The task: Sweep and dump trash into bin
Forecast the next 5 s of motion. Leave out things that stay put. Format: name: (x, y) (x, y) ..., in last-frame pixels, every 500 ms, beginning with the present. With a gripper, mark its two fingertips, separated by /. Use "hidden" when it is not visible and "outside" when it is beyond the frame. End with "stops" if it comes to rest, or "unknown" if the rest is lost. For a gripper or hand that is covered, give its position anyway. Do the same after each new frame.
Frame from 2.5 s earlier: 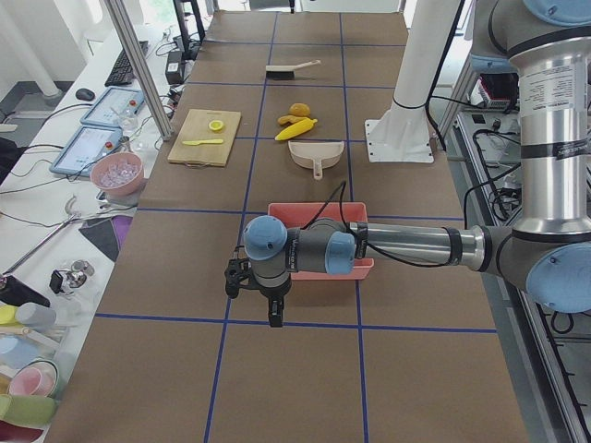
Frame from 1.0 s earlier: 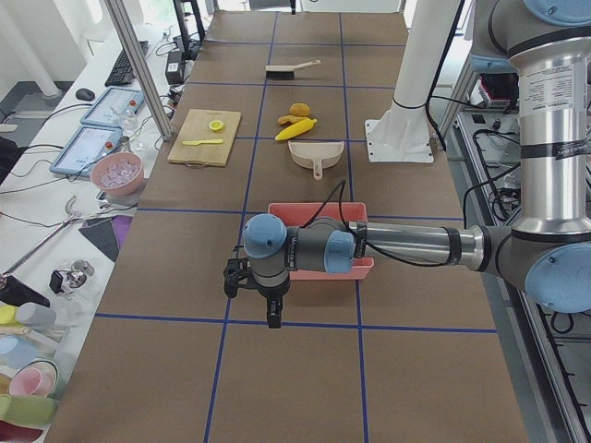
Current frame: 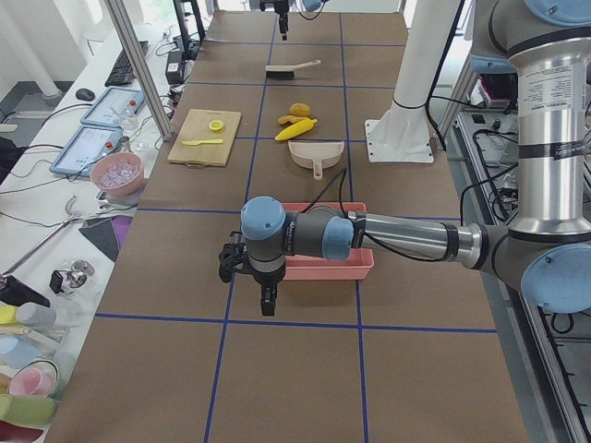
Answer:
hand brush with black bristles: (287, 70) (287, 70) (287, 70) (287, 70) (286, 69) (285, 68) (279, 63) (270, 54) (271, 53) (273, 52) (279, 53)
robot's left gripper: (271, 310)/(273, 279) (260, 278)/(267, 248) (261, 224)/(277, 202) (270, 188)/(292, 175) (275, 167)/(300, 162) (292, 159)/(315, 158) (295, 162)/(318, 161) (300, 170)/(323, 168) (302, 177)/(325, 175) (307, 177)/(318, 177) (307, 176)/(315, 176)
robot's right gripper: (286, 43)/(287, 35) (296, 59)/(297, 50) (306, 66)/(307, 56) (311, 72)/(312, 62) (313, 74)/(313, 69) (313, 72)/(313, 69) (303, 63)/(303, 60) (298, 59)/(297, 56) (294, 56)/(293, 54) (299, 55)/(298, 54) (308, 51)/(308, 50)

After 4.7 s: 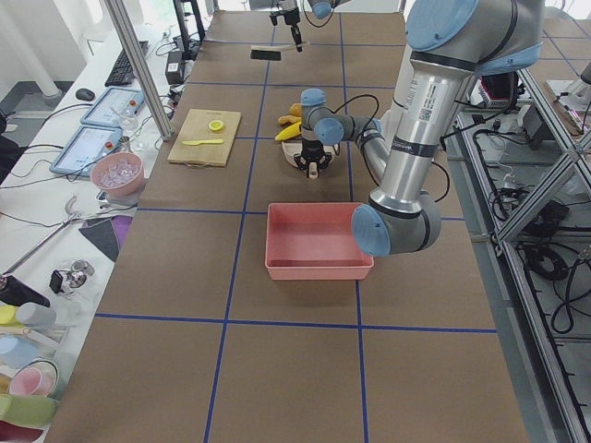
hand brush with black bristles: (273, 52) (282, 54) (290, 57) (298, 74) (306, 91) (309, 101) (309, 106) (305, 108) (301, 109) (297, 109) (288, 95)
beige dustpan: (309, 155) (305, 157) (301, 157) (296, 153) (291, 148) (289, 147) (289, 148) (289, 147) (288, 147) (288, 147) (288, 141)
tan ginger root: (290, 120) (290, 120) (290, 120) hidden hidden hidden hidden hidden hidden (277, 140) (276, 135)
robot's left gripper: (308, 176)/(317, 176) (305, 177)/(313, 177) (295, 176)/(303, 176) (286, 169)/(294, 169) (284, 166)/(292, 165) (284, 167)/(292, 166) (284, 167)/(292, 167) (284, 167)/(292, 167) (284, 167)/(292, 167) (282, 166)/(290, 165) (281, 158)/(289, 158)
robot's right gripper: (303, 54)/(301, 53) (311, 50)/(310, 49) (321, 62)/(321, 62) (330, 86)/(330, 86) (337, 97)/(337, 97) (341, 101)/(341, 101) (342, 107)/(341, 107) (340, 119)/(339, 119) (337, 127)/(337, 127) (331, 119)/(330, 118) (322, 100)/(322, 100)

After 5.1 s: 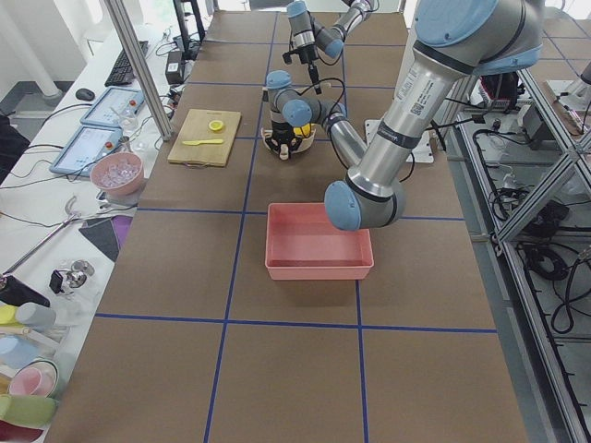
hand brush with black bristles: (287, 93) (289, 88) (297, 92) (306, 97) (311, 100) (314, 111) (314, 118) (310, 120) (305, 119) (300, 114) (295, 104)
robot's right gripper: (321, 98)/(321, 98) (320, 91)/(320, 91) (327, 94)/(327, 94) (336, 97)/(336, 97) (341, 104)/(342, 103) (346, 115)/(346, 114) (343, 122)/(344, 121) (341, 125)/(341, 124) (335, 123)/(336, 122) (325, 108)/(326, 107) (321, 99)/(322, 98)

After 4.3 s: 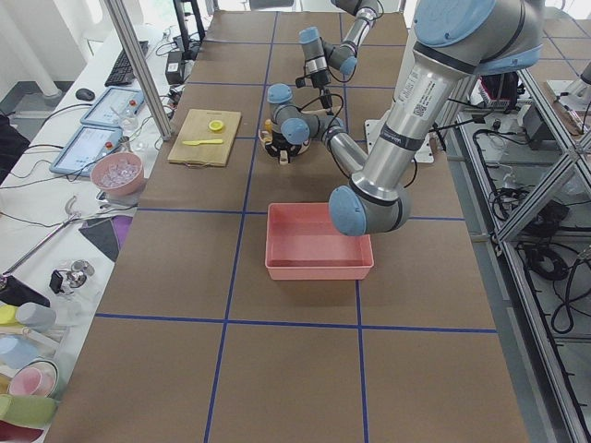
hand brush with black bristles: (302, 118) (297, 109) (293, 100) (287, 103) (280, 108) (280, 114) (283, 119) (284, 117) (284, 111) (285, 106) (285, 104)
robot's right gripper: (330, 117)/(331, 116) (322, 101)/(323, 100) (320, 100)/(320, 100) (310, 104)/(309, 104) (308, 110)/(307, 110) (316, 118)/(315, 118) (317, 122)/(316, 121) (314, 124)/(314, 123) (316, 120)/(316, 118) (321, 108)/(320, 106) (320, 106)/(320, 103)

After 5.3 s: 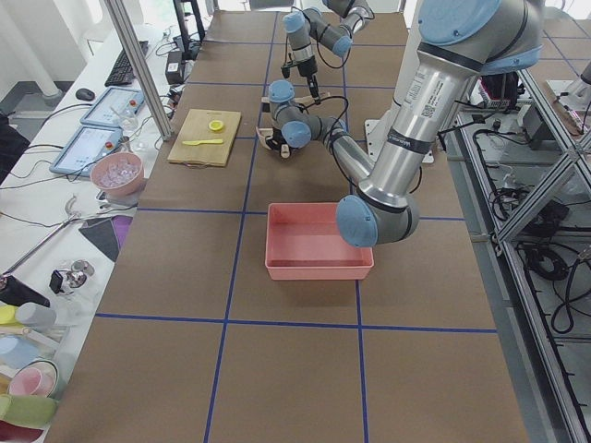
hand brush with black bristles: (285, 103) (290, 102) (295, 101) (300, 99) (304, 95) (309, 90) (314, 94) (315, 101) (316, 108) (314, 112) (311, 115)
beige dustpan: (282, 138) (282, 139) (282, 140) (283, 140) (289, 141) (295, 142) stops
robot's left gripper: (281, 154)/(289, 154) (282, 155)/(290, 155) (280, 160)/(288, 159) (286, 157)/(294, 157) (298, 158)/(306, 157) stops
robot's right gripper: (320, 107)/(320, 105) (323, 110)/(323, 107) (324, 109)/(324, 106) (330, 98)/(330, 95) (338, 92)/(338, 90) (342, 92)/(342, 90) (344, 96)/(344, 94) (347, 103)/(348, 100) (346, 110)/(346, 107) (344, 113)/(345, 110) (341, 119)/(342, 116)

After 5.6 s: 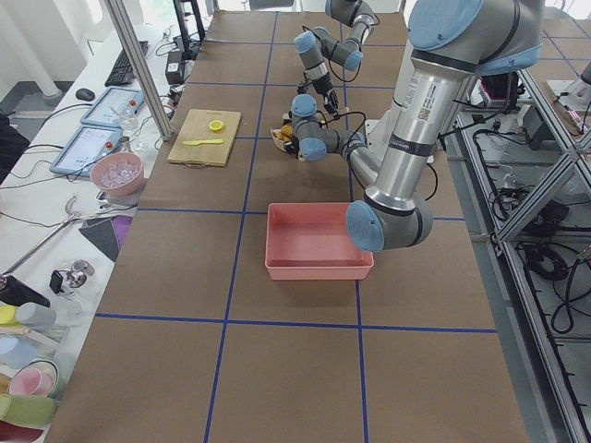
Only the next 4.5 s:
hand brush with black bristles: (307, 119) (304, 109) (301, 100) (294, 87) (285, 71) (281, 58) (280, 47) (281, 50) (281, 54) (282, 56)
beige dustpan: (295, 140) (293, 138) (291, 137) (288, 130) (285, 119) (279, 112) (272, 105) (277, 119) (282, 134) (284, 141)
yellow corn cob: (299, 133) (299, 130) (298, 128) (297, 122) (295, 114) (290, 105) (285, 96) (290, 109) (295, 122) (298, 128)
brown potato: (289, 131) (287, 128) (285, 126) (282, 119) (280, 109) (272, 101) (262, 95) (266, 110) (271, 125) (273, 133)
tan ginger root: (285, 138) (282, 135) (279, 132) (277, 126) (275, 117) (268, 111) (257, 106) (262, 122) (267, 139) (270, 148)
robot's left gripper: (296, 153)/(303, 153) (293, 150)/(301, 150) (293, 149)/(300, 149) (292, 145)/(300, 145) (293, 135)/(300, 135) (291, 125)/(298, 124) (281, 130)/(289, 129) (283, 140)/(291, 138) (301, 158)/(309, 154) (316, 178)/(325, 173)
robot's right gripper: (339, 122)/(340, 119) (335, 116)/(336, 113) (331, 106)/(333, 103) (326, 90)/(327, 87) (313, 71)/(313, 68) (308, 55)/(307, 53) (307, 49)/(307, 46) (306, 53)/(306, 50) (307, 57)/(308, 54) (308, 59)/(308, 57)

